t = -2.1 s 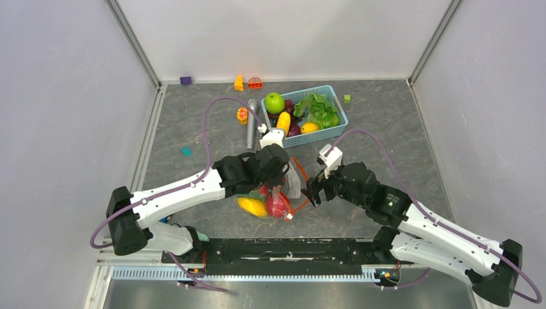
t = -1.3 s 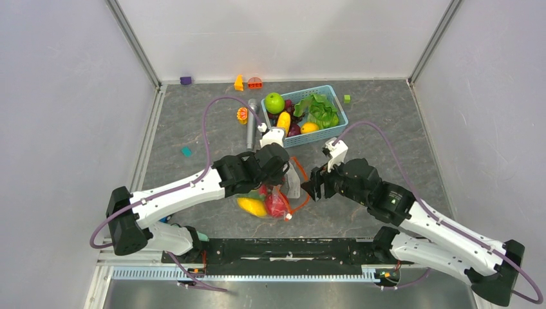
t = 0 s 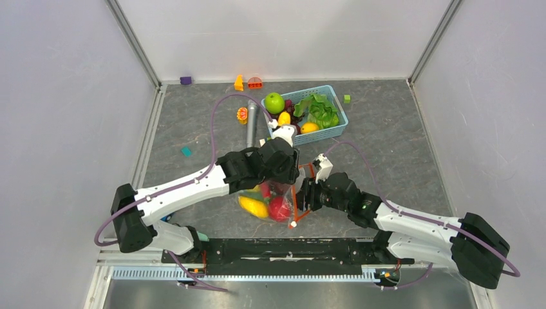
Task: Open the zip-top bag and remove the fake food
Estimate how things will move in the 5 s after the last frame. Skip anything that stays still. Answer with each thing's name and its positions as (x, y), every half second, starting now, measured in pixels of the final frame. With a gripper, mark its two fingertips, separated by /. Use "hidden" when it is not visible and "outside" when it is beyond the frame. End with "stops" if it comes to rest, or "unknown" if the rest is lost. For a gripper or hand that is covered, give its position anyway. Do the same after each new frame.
dark maroon fruit: (282, 185) (286, 185) (288, 183) (289, 185) (291, 188) (291, 189) (291, 189) (292, 188) (300, 185) (312, 168) (321, 131)
red-orange peach: hidden (265, 166) (266, 165) (268, 165) (267, 167) (265, 169) (263, 171) (262, 172) (259, 172) (255, 172) (254, 173)
robot's left gripper: (286, 169)/(299, 173) (243, 164)/(262, 161) (242, 174)/(261, 171) (251, 174)/(258, 173) (253, 175)/(253, 175) (252, 178)/(252, 178) (251, 181)/(251, 181) (251, 182)/(251, 182) (249, 183)/(249, 183) (244, 182)/(244, 182) (244, 182)/(244, 182)
robot's right gripper: (289, 200)/(297, 198) (290, 201)/(299, 198) (290, 202)/(300, 198) (290, 202)/(299, 198) (293, 201)/(306, 198) (289, 196)/(304, 192) (285, 196)/(302, 192) (285, 195)/(299, 192) (292, 192)/(306, 187) (309, 190)/(325, 185) (314, 139)/(333, 135)

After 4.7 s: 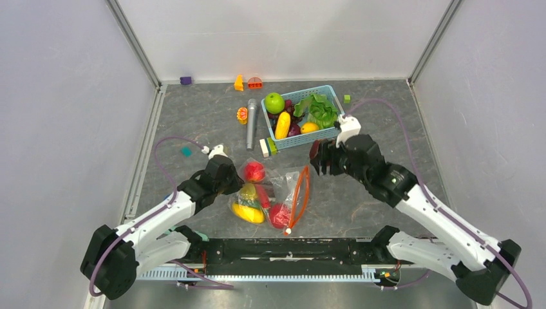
clear zip-top bag with orange zipper: (270, 196) (270, 196) (270, 196) (270, 196) (270, 196) (270, 197) (270, 197) (270, 197) (268, 197) (261, 197) (258, 197)
dark maroon fruit: (317, 153) (325, 111) (299, 87) (287, 91) (291, 98) stops
red-orange peach: (254, 172) (254, 173) (254, 173) (254, 173) (254, 173) (255, 173) (255, 173) (255, 173) (252, 174) (243, 175) (239, 176)
robot's left gripper: (243, 182)/(243, 182) (244, 183)/(244, 183) (245, 183)/(245, 183) (245, 183)/(245, 183) (245, 183)/(245, 183) (246, 183)/(246, 183) (246, 183)/(246, 183) (246, 183)/(246, 183) (243, 182)/(243, 182) (232, 185)/(232, 185) (230, 188)/(230, 188)
robot's right gripper: (313, 160)/(331, 155) (322, 121)/(341, 119) (292, 95)/(308, 92) (281, 98)/(295, 97) (286, 105)/(301, 103) (286, 107)/(305, 103) (293, 101)/(314, 97) (310, 124)/(325, 121) (319, 175)/(330, 173) (301, 198)/(308, 195) (295, 202)/(299, 200)

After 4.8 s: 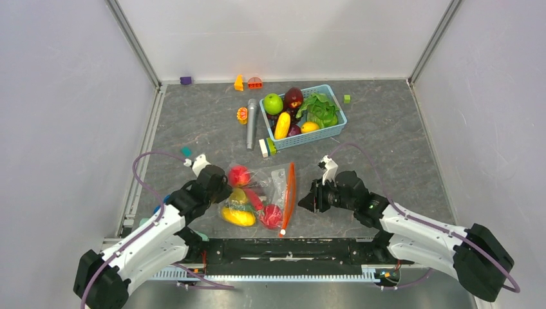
clear zip-top bag with orange zipper: (258, 197) (258, 198) (257, 198) (256, 199) (252, 203) (249, 206) (246, 208) (246, 208) (250, 206) (254, 205) (256, 204)
round red fruit: (272, 216) (272, 216) (272, 217) (269, 220) (264, 224) (260, 227) (258, 229) (261, 227) (272, 220) (289, 202) (307, 161)
robot's right gripper: (298, 203)/(302, 201) (288, 203)/(292, 201) (283, 211)/(287, 208) (277, 216)/(283, 210) (269, 222)/(278, 211) (260, 228)/(269, 215) (253, 232)/(264, 218) (252, 237)/(263, 223) (260, 229)/(270, 217) (280, 212)/(292, 202) (305, 174)/(320, 167)

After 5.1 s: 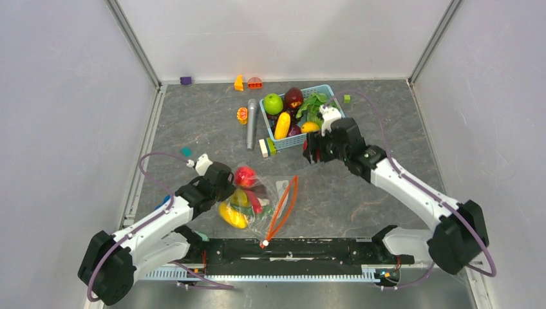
clear zip-top bag with orange zipper: (257, 204) (251, 194) stops
round red fruit: (312, 147) (301, 118) (298, 120) stops
red-orange peach: (245, 177) (234, 172) stops
white garlic: (260, 202) (255, 193) stops
robot's left gripper: (233, 186)/(233, 186) (222, 182)/(222, 182) (222, 184)/(222, 184) (223, 184)/(223, 184) (224, 184)/(224, 184) (225, 184)/(225, 184) stops
robot's right gripper: (305, 153)/(321, 147) (292, 121)/(308, 116) (292, 125)/(310, 118) (294, 118)/(314, 110) (302, 114)/(315, 109) (303, 115)/(314, 110) (303, 113)/(316, 108) (308, 120)/(323, 114) (306, 180)/(312, 176) (284, 193)/(288, 189) (279, 197)/(283, 193)

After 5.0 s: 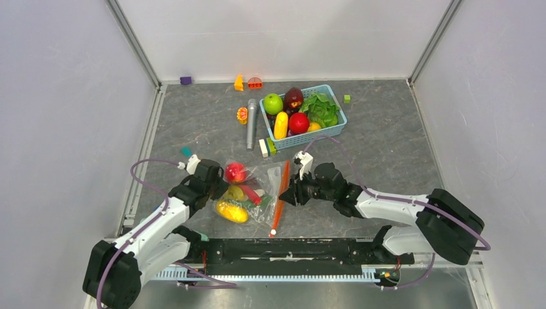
robot's right gripper: (279, 197)/(283, 194) (275, 202)/(279, 199) (276, 200)/(280, 196) (278, 199)/(280, 197) (282, 200)/(282, 200) (283, 201)/(283, 201) (277, 196)/(277, 196) (275, 199)/(275, 199) (267, 201)/(270, 197) (256, 200)/(262, 193) (253, 205)/(259, 199)

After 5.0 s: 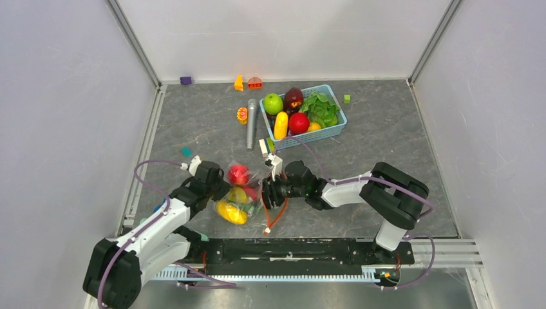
red chili pepper: (253, 194) (258, 193) (278, 194) (304, 176) (321, 140) (319, 106) (311, 94) (309, 97) (307, 100) stops
robot's right gripper: (254, 205)/(259, 200) (261, 205)/(266, 200) (282, 209)/(287, 204) (311, 195)/(317, 192) (328, 154)/(335, 152) (319, 110)/(325, 108) (311, 103)/(318, 102) (306, 108)/(313, 107) (308, 111)/(314, 110) (306, 110)/(319, 107) (311, 103)/(328, 100)

